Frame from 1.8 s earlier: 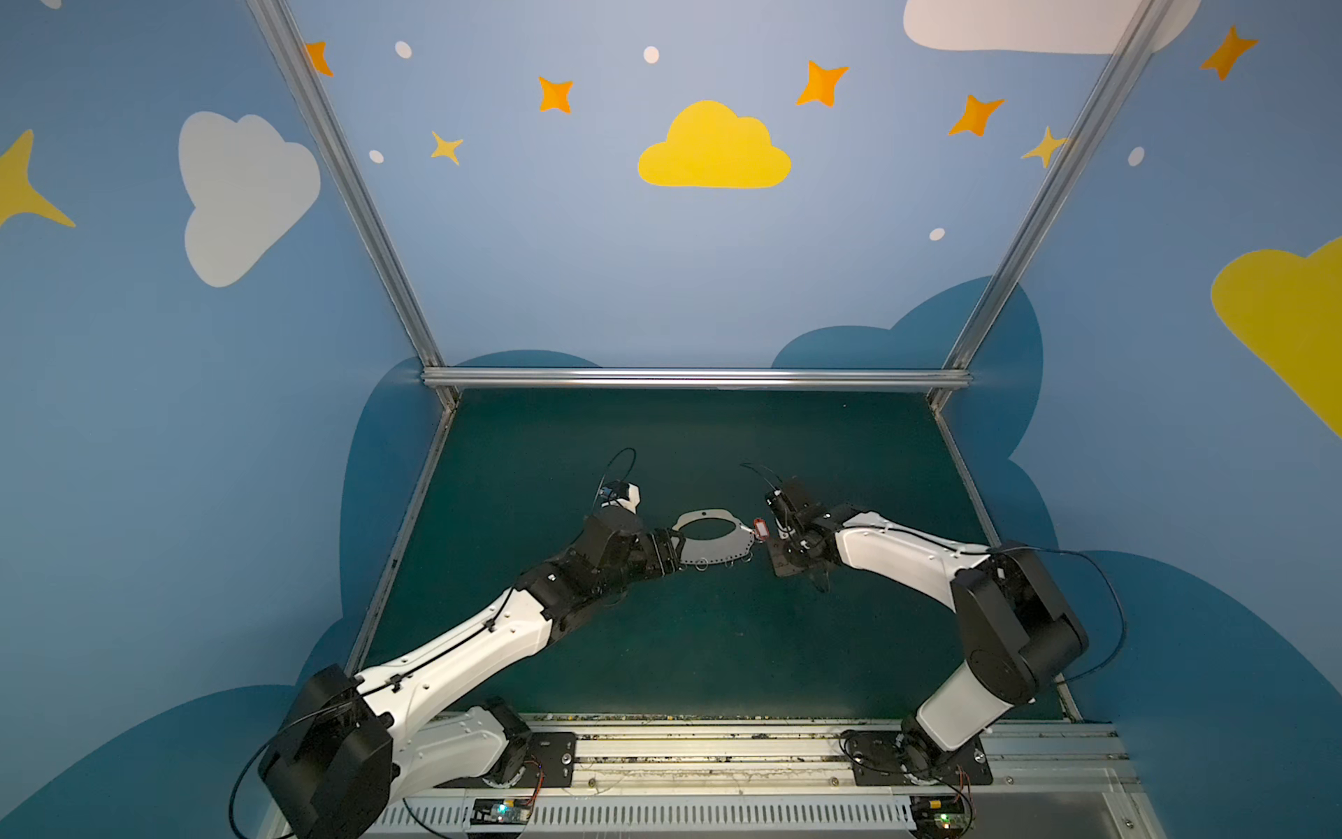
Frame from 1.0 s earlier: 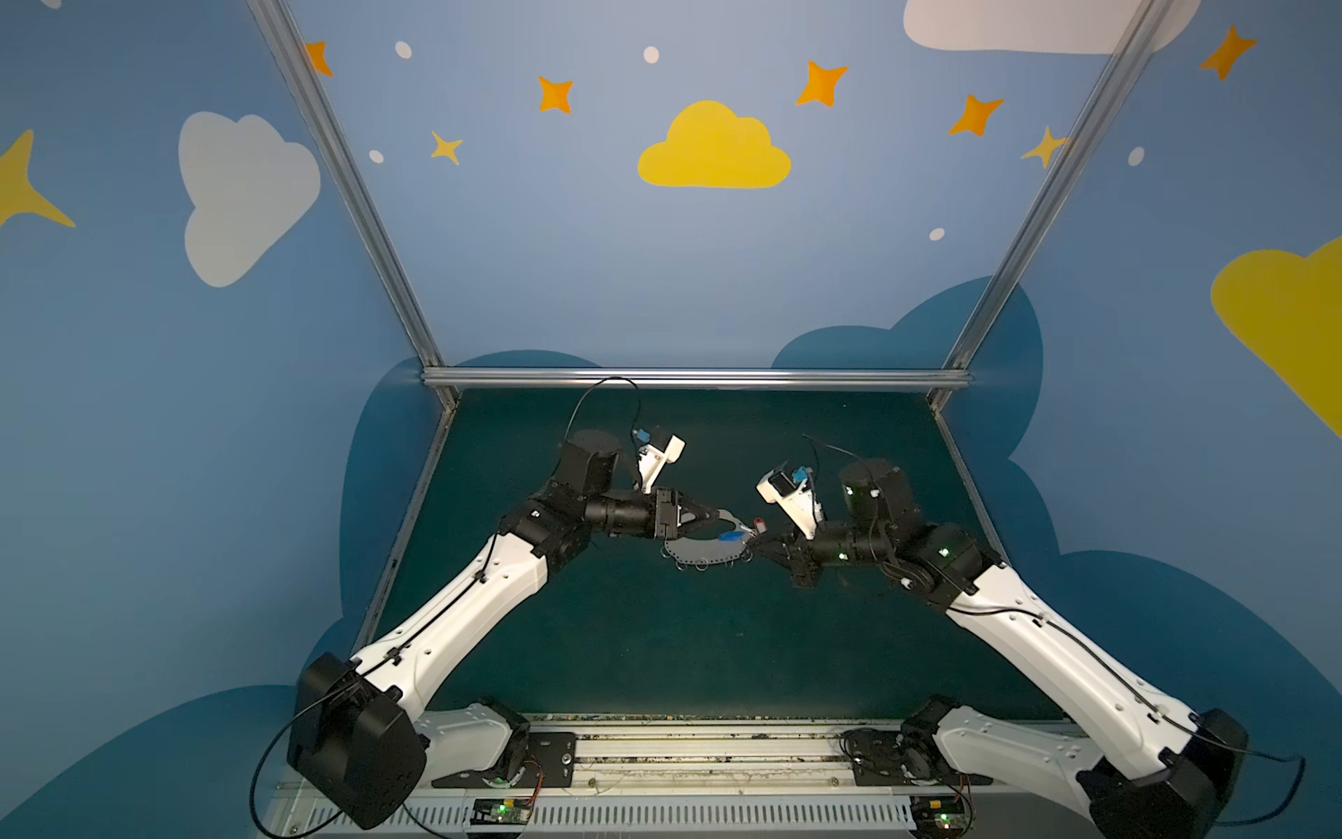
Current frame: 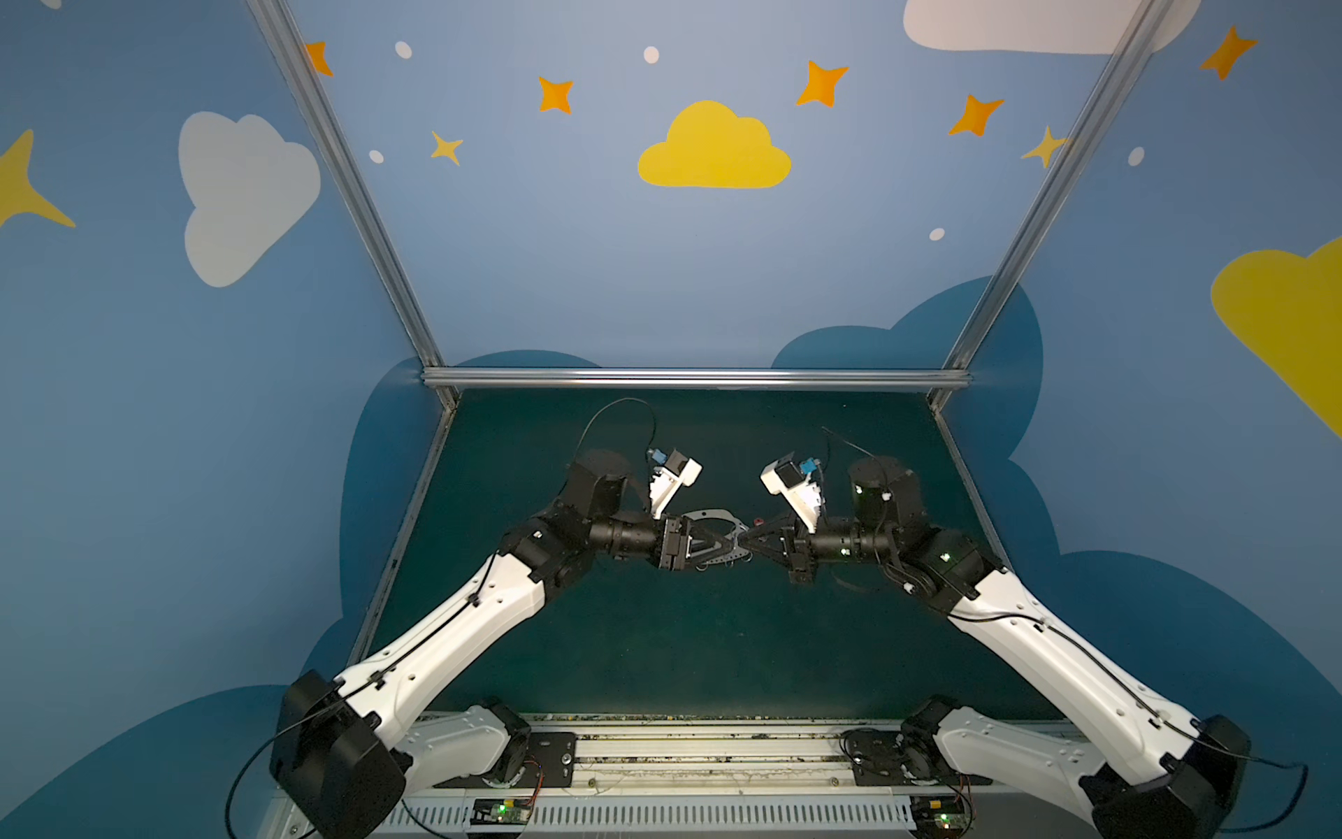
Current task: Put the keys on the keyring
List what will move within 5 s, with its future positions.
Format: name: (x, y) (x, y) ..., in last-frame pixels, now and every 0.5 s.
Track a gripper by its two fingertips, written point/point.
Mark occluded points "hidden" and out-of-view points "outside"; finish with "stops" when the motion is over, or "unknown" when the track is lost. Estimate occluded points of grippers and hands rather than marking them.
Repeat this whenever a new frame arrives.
blue-headed key: (736, 545) (732, 547) (732, 547) (740, 539) (742, 539) (732, 529) (732, 516) (752, 523) (767, 550) (780, 568) (785, 567)
left gripper: (744, 529)/(744, 550) (736, 531)/(736, 537) (736, 529)/(736, 535) (736, 524)/(736, 531) (738, 523)/(738, 529) (728, 522)/(728, 531) (742, 524)/(741, 533) (716, 523)/(712, 540) (702, 547)/(697, 562) (723, 554)/(713, 565) (741, 554)/(729, 564)
right gripper: (740, 539)/(740, 545) (736, 539)/(736, 545) (738, 531)/(738, 543) (744, 520)/(747, 531) (743, 520)/(745, 531) (738, 516)/(738, 522) (736, 503)/(736, 509) (756, 513)/(756, 519) (770, 540)/(770, 546) (782, 554)/(782, 560) (788, 558)/(788, 564)

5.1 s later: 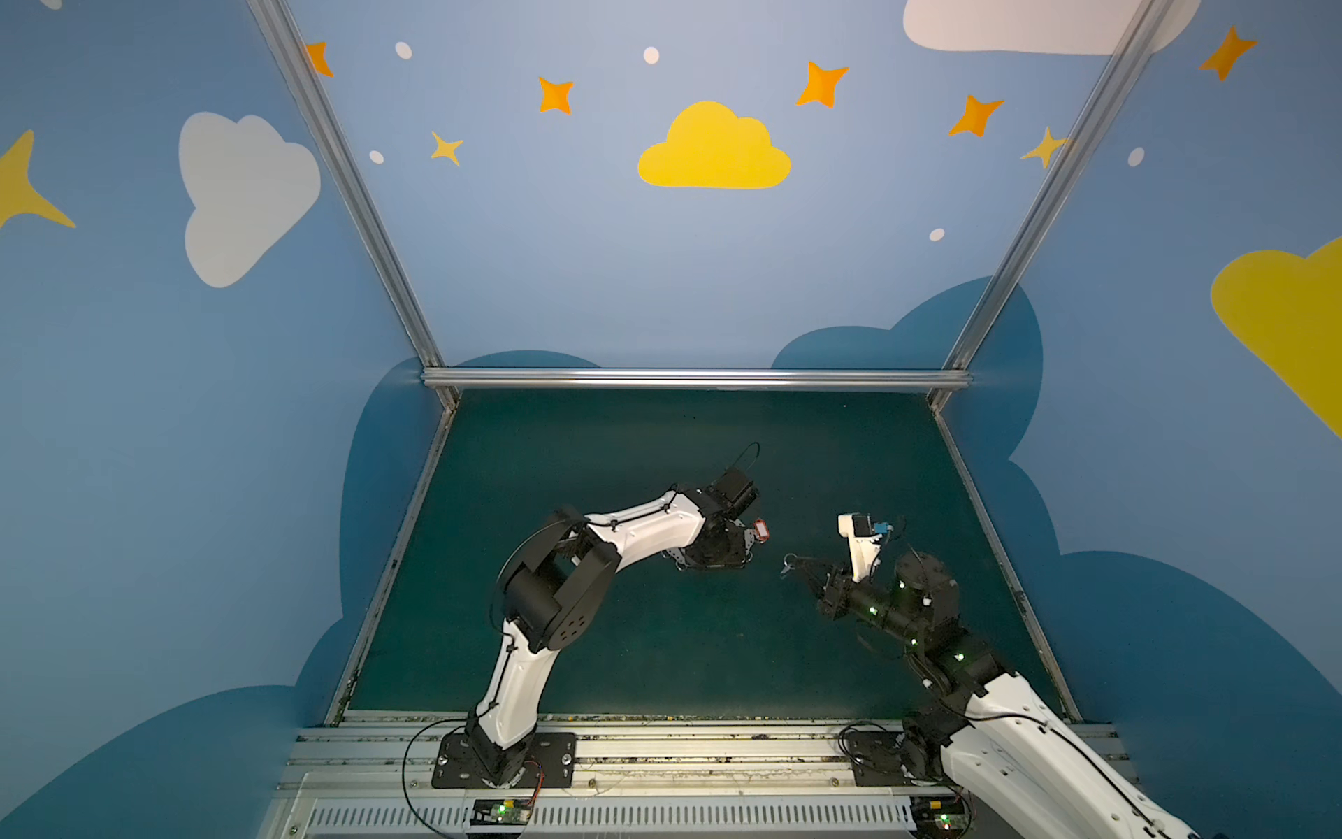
red-headed key: (759, 529) (760, 529) (761, 528) (761, 526) (759, 526) (759, 526) (759, 526) hidden hidden hidden (723, 606)
blue-headed key: (786, 566) (785, 572) (779, 576) (762, 581) (738, 573) (727, 564) (725, 560) (731, 551) (732, 543) (732, 537) (732, 532)
left gripper: (744, 554)/(732, 564) (739, 552)/(726, 563) (733, 547)/(721, 558) (723, 535)/(713, 548) (721, 537)/(713, 549) (721, 537)/(713, 548) (719, 537)/(711, 547) (721, 535)/(713, 547) (725, 533)/(718, 542) (719, 512)/(715, 520) (715, 494)/(713, 502)
right gripper: (788, 558)/(788, 564) (787, 561)/(787, 568) (781, 566)/(781, 572) (762, 571)/(762, 577) (738, 563)/(738, 569) (728, 554)/(728, 560) (725, 550)/(725, 556) (731, 543)/(731, 549) (734, 536)/(734, 542) (735, 528)/(735, 534) (736, 519)/(736, 526)

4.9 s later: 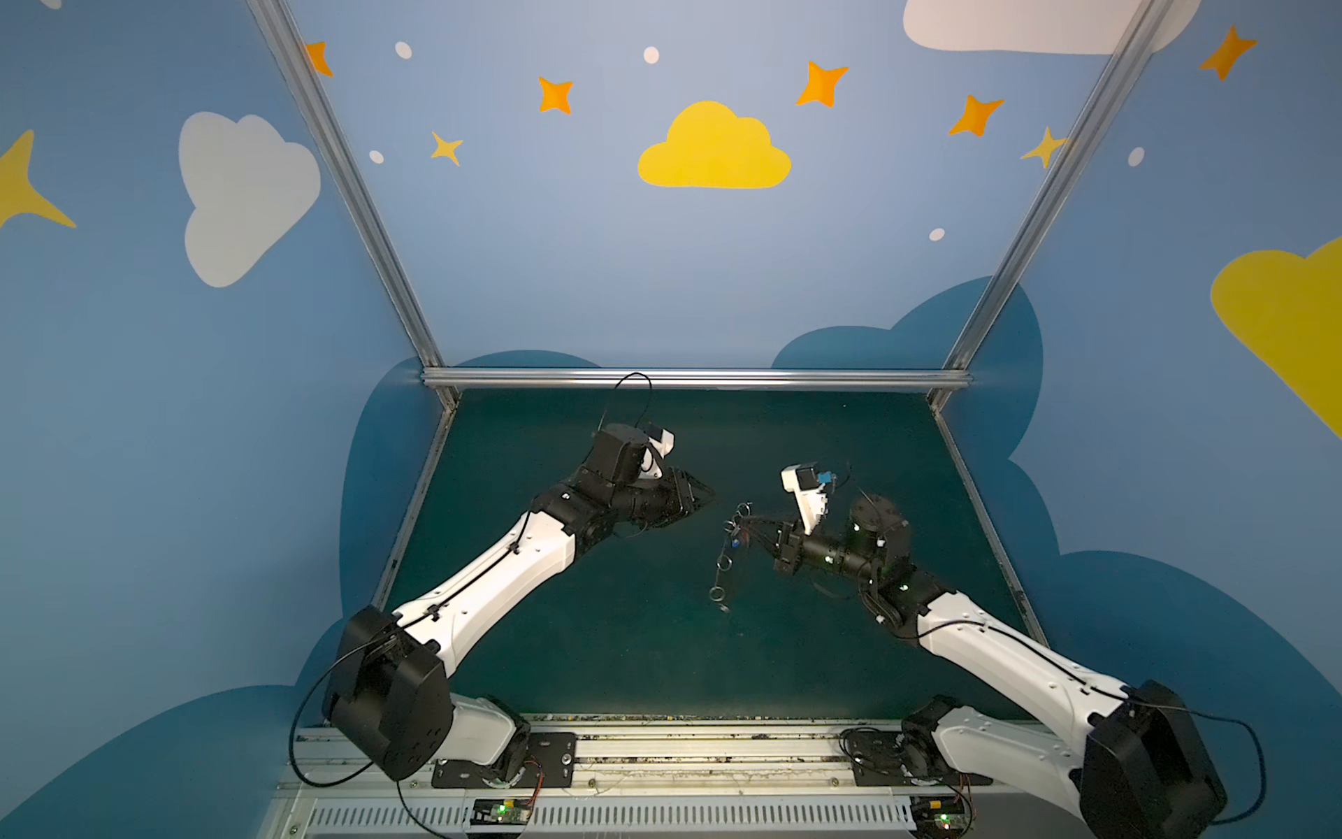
grey metal keyring plate: (725, 556) (738, 555) (741, 553) (719, 550) (723, 534) (720, 524) (698, 535) (710, 547) (719, 554) (706, 562) (728, 554)
red-headed key: (723, 606) hidden hidden (717, 602) (684, 561) (667, 545) (667, 568) (700, 594) (735, 599) (749, 584) (784, 579)
blue-headed key: (732, 533) (734, 528) (735, 524) (730, 524) (730, 523) (730, 523) (730, 524) (728, 524) (715, 527) (698, 537) hidden
left gripper: (713, 491)/(711, 499) (725, 507)/(723, 515) (729, 514)/(727, 522) (711, 497)/(711, 503) (717, 500)/(717, 506) (721, 501)/(721, 507) (719, 500)/(719, 506) (719, 502)/(718, 508) (715, 508)/(712, 515) (704, 518)/(700, 526) (702, 521)/(697, 529)

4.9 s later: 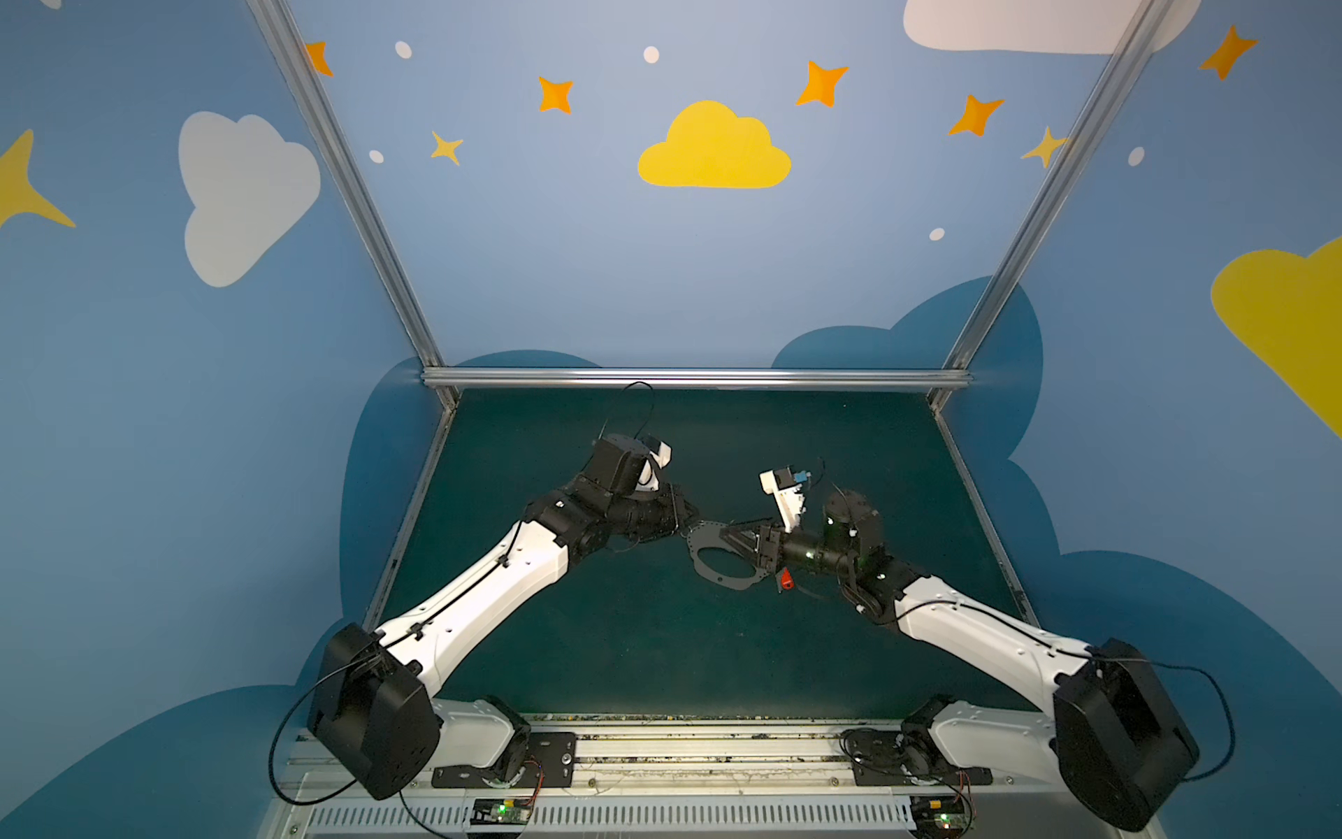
grey metal keyring plate: (728, 554) (730, 556) (731, 558) (725, 560) (710, 573) (702, 589) stops
left gripper: (700, 516)/(696, 524) (709, 539)/(699, 547) (717, 562)/(702, 570) (692, 581)/(664, 588) (677, 572)/(653, 580) (685, 561)/(658, 568) (696, 555)/(668, 561) (707, 552)/(681, 558) (717, 550)/(694, 556) stops
right gripper: (721, 531)/(721, 537) (738, 532)/(739, 540) (756, 533)/(758, 543) (747, 533)/(753, 545) (731, 543)/(736, 552) (723, 553)/(727, 561) (724, 559)/(728, 568) (735, 562)/(738, 571) (747, 564)/(749, 575) (746, 560)/(748, 570) (744, 555)/(747, 563)

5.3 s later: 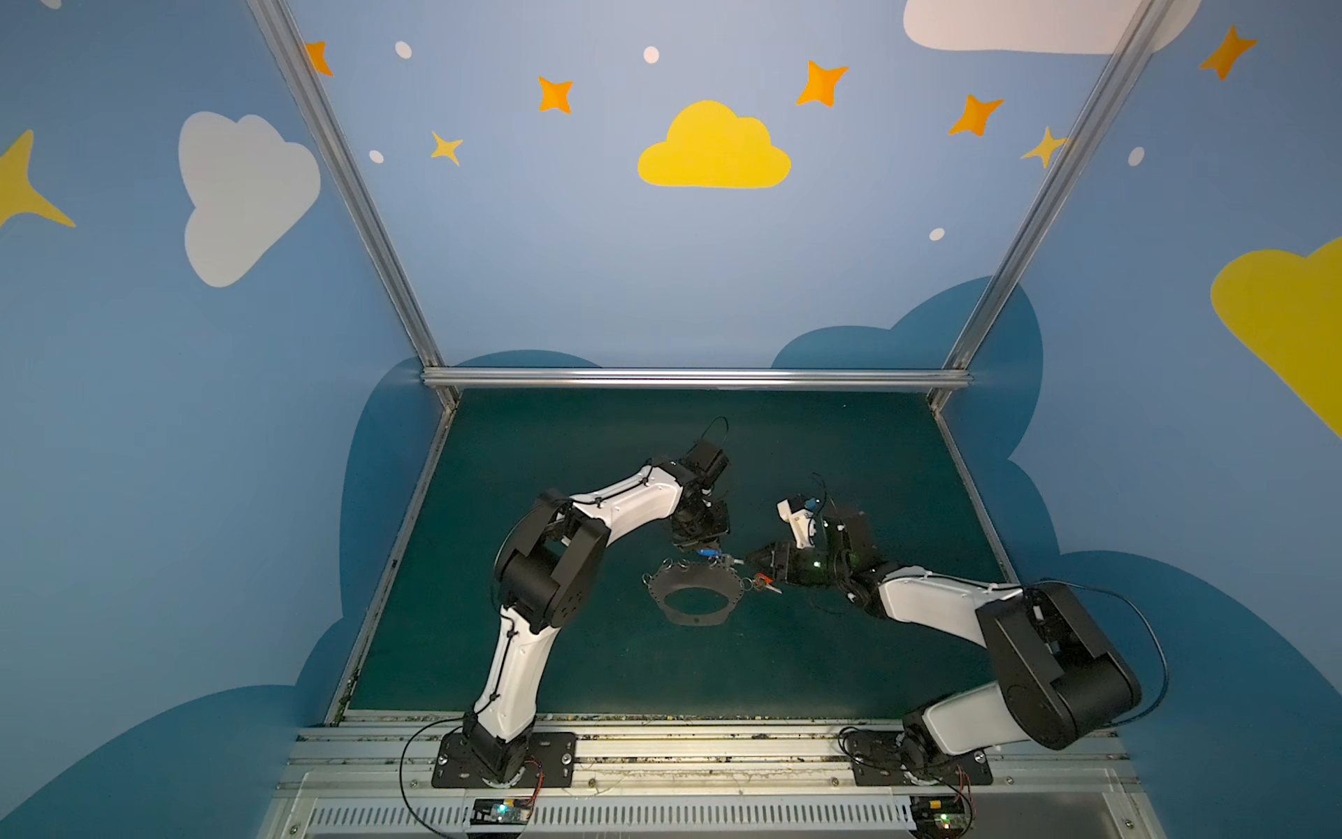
blue-headed key: (715, 556) (722, 556) (723, 556) (723, 556) hidden hidden (725, 539) (719, 535) (725, 539) (738, 539) (744, 537)
left gripper: (715, 545)/(702, 547) (718, 548)/(705, 550) (721, 549)/(709, 551) (721, 546)/(708, 548) (717, 539)/(707, 541) (719, 537)/(709, 539) (721, 532)/(712, 535) (715, 529)/(707, 533) (723, 526)/(715, 531) (738, 526)/(732, 533) (744, 525)/(738, 532)
right gripper: (744, 556)/(747, 564) (745, 556)/(747, 565) (747, 559)/(749, 568) (743, 565)/(745, 573) (728, 566)/(730, 575) (721, 547)/(723, 556) (728, 551)/(732, 562) (738, 545)/(740, 556) (736, 547)/(738, 556) (747, 531)/(747, 539) (757, 526)/(757, 534)

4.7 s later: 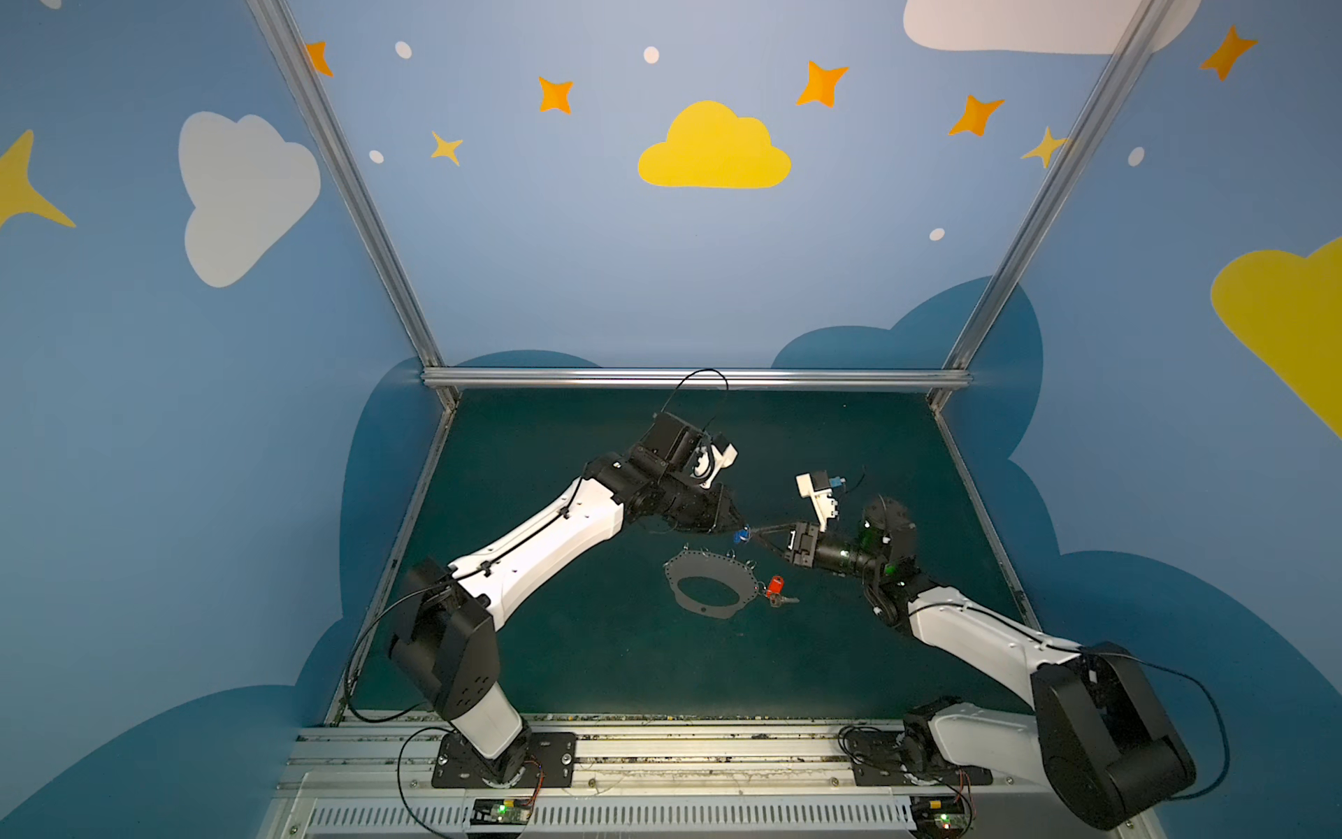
blue-headed key: (742, 537) (746, 537) (740, 540) (750, 542) (765, 544) (780, 545) (777, 567) stops
left gripper: (742, 524)/(736, 531) (746, 526)/(740, 532) (750, 525)/(744, 531) (744, 534)/(735, 541) (736, 546)/(723, 554) (728, 558)/(711, 566) (733, 555)/(713, 559) (733, 550)/(711, 552) (726, 550)/(706, 552) stops
right gripper: (751, 529)/(751, 537) (761, 525)/(761, 532) (750, 531)/(750, 539) (757, 533)/(757, 542) (769, 534)/(769, 543) (782, 535)/(782, 543) (782, 556)/(782, 565) (779, 562)/(780, 572) (778, 561)/(781, 574) (784, 562)/(788, 581) (786, 562)/(791, 583)

